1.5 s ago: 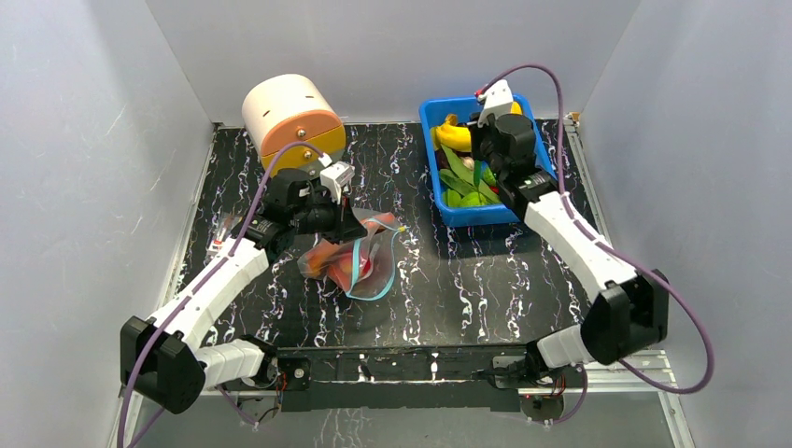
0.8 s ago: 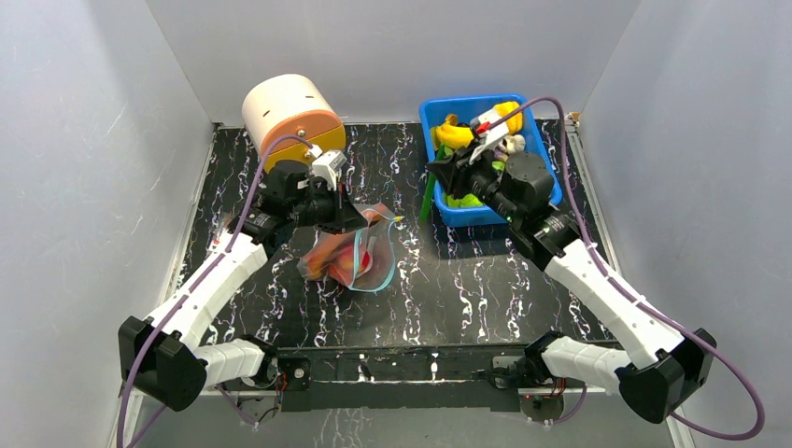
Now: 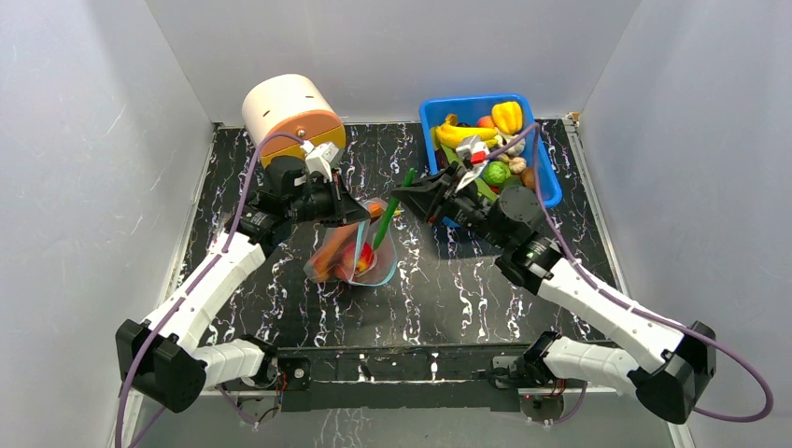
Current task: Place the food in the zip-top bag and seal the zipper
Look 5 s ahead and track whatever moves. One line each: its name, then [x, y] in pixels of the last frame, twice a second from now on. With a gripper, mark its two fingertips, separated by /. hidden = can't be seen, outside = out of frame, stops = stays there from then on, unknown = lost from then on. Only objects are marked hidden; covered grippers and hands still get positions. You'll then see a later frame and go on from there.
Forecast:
long green chili pepper: [391, 213] [381, 231] [372, 248] [366, 252] [378, 262] [385, 270] [386, 272] [386, 271] [378, 257] [370, 241] [379, 230]
long orange food slice: [344, 241] [345, 241] [346, 242] [342, 244] [342, 244] [342, 244] [342, 244] [342, 244] [348, 235] [355, 223] [344, 240]
red apple: [360, 257] [362, 259] [364, 260] [360, 261] [360, 258] [360, 257] [360, 257] [360, 257] [362, 251] [364, 241] [370, 253]
robot's right gripper: [394, 189]/[396, 186] [379, 206]/[381, 205] [373, 230]/[375, 229] [371, 231]/[374, 230] [363, 231]/[369, 230] [369, 223]/[388, 216] [391, 231]/[407, 225] [408, 260]/[418, 257] [410, 262]/[410, 262] [381, 237]/[381, 237] [377, 219]/[377, 219]

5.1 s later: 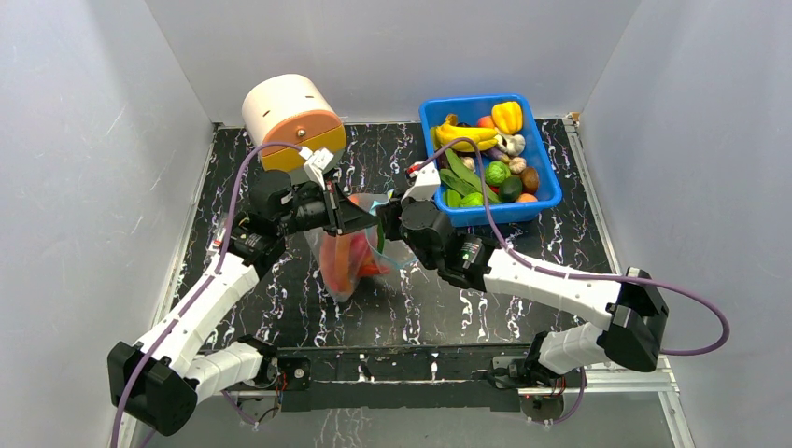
clear zip-top bag: [358, 244] [365, 258] [376, 266] [383, 264] [382, 264] [382, 264] [382, 263] [381, 262] [382, 261] [384, 259] [390, 255]
long green chili pepper: [381, 228] [388, 246] [398, 261] [412, 272] [415, 271] [416, 269] [414, 264] [411, 256] [400, 252] [388, 251] [384, 256]
long orange food slice: [342, 245] [354, 263] [364, 271] [368, 270] [368, 270] [368, 270] [368, 268] [368, 266] [369, 264] [370, 260] [370, 254]
red apple: [371, 257] [379, 267] [388, 272] [391, 270] [391, 270] [391, 270] [391, 270] [390, 271] [390, 270] [392, 268] [396, 259]
robot's right gripper: [379, 209]/[379, 209] [368, 217]/[371, 216] [376, 221]/[385, 218] [391, 236]/[404, 230] [417, 239]/[432, 233] [425, 246]/[436, 241] [428, 242]/[428, 242] [423, 226]/[423, 226] [415, 217]/[415, 217] [410, 215]/[410, 215] [381, 238]/[381, 238]

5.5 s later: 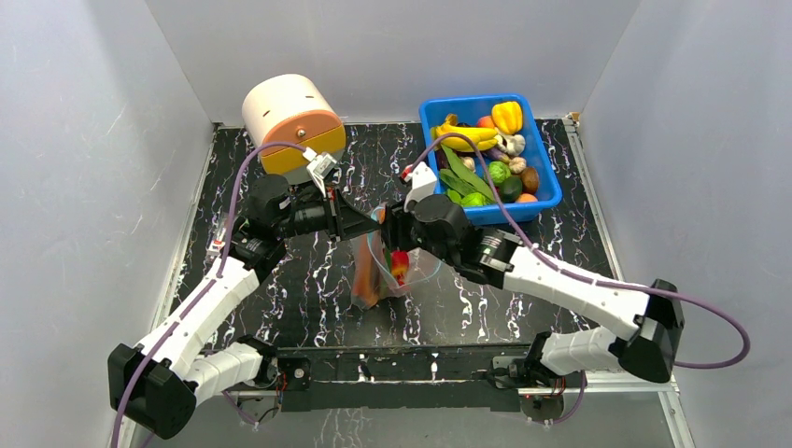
clear zip-top bag: [391, 256] [389, 256] [388, 256] [385, 251] [374, 249] [362, 246] [395, 256] [380, 252] [380, 254] [386, 260] [384, 265]
long green chili pepper: [386, 259] [388, 260] [387, 260] [383, 255] [370, 256] [357, 257] [396, 262] [388, 255] [384, 256] [380, 262] [376, 268]
long orange food slice: [370, 256] [372, 257] [372, 257] [368, 250] [357, 245] [346, 242] [385, 259] [370, 256] [370, 257] [369, 262] [369, 266]
red apple: [397, 264] [396, 266] [395, 269] [392, 261] [387, 257] [378, 256] [409, 261] [396, 256] [392, 260] [397, 267] [400, 270]
robot's right gripper: [378, 229]/[390, 223] [407, 230]/[421, 218] [383, 259]/[389, 251] [384, 239]/[385, 238] [372, 222]/[372, 222] [358, 222]/[363, 221] [375, 230]/[391, 222] [389, 236]/[401, 227] [379, 243]/[379, 243] [365, 235]/[366, 235] [375, 240]/[376, 240]

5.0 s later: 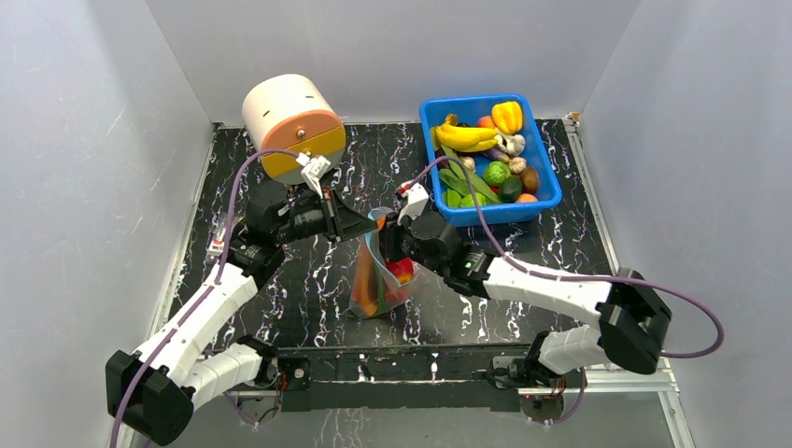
clear zip-top bag: [384, 265] [385, 260] [385, 257] [385, 256] [384, 257] [383, 257] [382, 257] [382, 257] [382, 257] [378, 254] [364, 244]
long green chili pepper: [376, 269] [383, 257] [380, 251] [378, 251] [377, 251] [375, 251] [374, 251] [374, 251] [373, 250] [371, 247] [359, 239]
long orange food slice: [369, 266] [370, 262] [368, 261] [367, 261] [365, 261] [364, 261] [364, 261] [364, 261] [363, 261] [359, 259] [344, 246]
red apple: [400, 270] [396, 264] [392, 260] [391, 260] [390, 261] [389, 262] [389, 262] [389, 262] [388, 261] [385, 259] [368, 249]
robot's left gripper: [376, 223]/[376, 223] [373, 219]/[373, 219] [368, 218]/[368, 218] [362, 223]/[362, 223] [363, 228]/[363, 228] [362, 229]/[362, 229] [362, 229]/[362, 229] [362, 229]/[362, 229] [361, 227]/[361, 227] [352, 217]/[352, 217] [348, 211]/[348, 211]
robot's right gripper: [369, 239]/[370, 238] [386, 246]/[392, 242] [387, 224]/[398, 217] [409, 178]/[424, 171] [458, 154]/[477, 151] [481, 165]/[504, 165] [481, 163]/[506, 163] [487, 170]/[505, 170] [487, 166]/[506, 165] [486, 153]/[507, 154] [457, 153]/[478, 153]

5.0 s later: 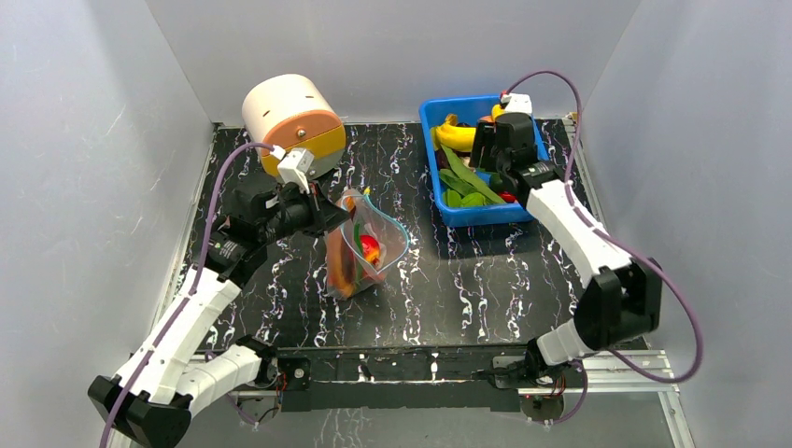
clear zip-top bag: [364, 244] [365, 243] [366, 243] [368, 242] [370, 241] [368, 246] [372, 247] [374, 246] [374, 244] [376, 234] [375, 232]
bumpy round green fruit: hidden hidden [407, 206] [387, 230] [376, 234] [377, 237] [385, 249] [387, 256] [387, 256] [383, 249] [377, 250]
long orange food slice: [344, 246] [346, 246] [350, 245] [354, 245] [353, 243] [353, 248] [353, 250] [355, 249] [361, 247] [369, 234] [371, 232]
red apple: [368, 249] [370, 249] [373, 250] [377, 255] [377, 258] [378, 265] [379, 258] [379, 251] [382, 248] [381, 240] [378, 239]
robot's right gripper: [475, 152]/[497, 153] [426, 168]/[446, 164] [400, 210]/[413, 202] [372, 233]/[385, 226] [362, 239]/[378, 234] [365, 238]/[386, 230] [381, 223]/[403, 208] [403, 234]/[421, 224] [401, 228]/[401, 228] [378, 209]/[378, 209] [375, 222]/[375, 222]

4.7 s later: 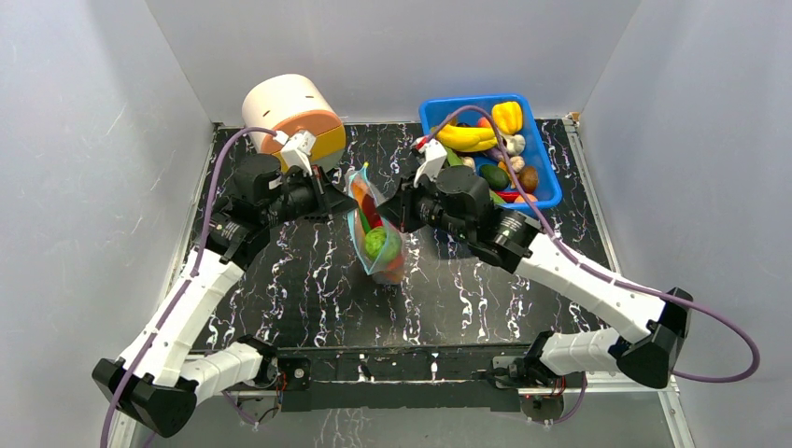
clear zip-top bag: [376, 229] [375, 234] [377, 238] [376, 242] [377, 246] [380, 251] [375, 255] [368, 256] stops
long green chili pepper: [365, 225] [365, 230] [368, 233] [368, 236] [369, 240] [370, 246] [365, 251] [359, 250] stops
bumpy round green fruit: [381, 245] [375, 252] [379, 256] [381, 259] [382, 264] [382, 272] [378, 281] [370, 281] stops
long orange food slice: [371, 228] [370, 234] [370, 238] [366, 243] [365, 247] [368, 252] [365, 256] [358, 254] stops
red apple: [380, 236] [378, 240] [381, 244] [384, 248] [386, 254] [386, 260] [382, 264] [374, 263] stops
robot's left gripper: [357, 202]/[357, 202] [359, 210]/[359, 210] [367, 214]/[367, 214] [366, 217]/[366, 217] [364, 217]/[364, 217] [370, 222]/[370, 222] [371, 240]/[371, 240] [358, 228]/[358, 228] stops
robot's right gripper: [377, 209]/[377, 209] [375, 223]/[375, 223] [377, 225]/[377, 225] [384, 223]/[389, 220] [385, 203]/[403, 195] [409, 215]/[422, 195] [419, 260]/[426, 235] [424, 186]/[444, 167] [461, 158]/[478, 148] [503, 154]/[519, 148] [504, 160]/[525, 153]

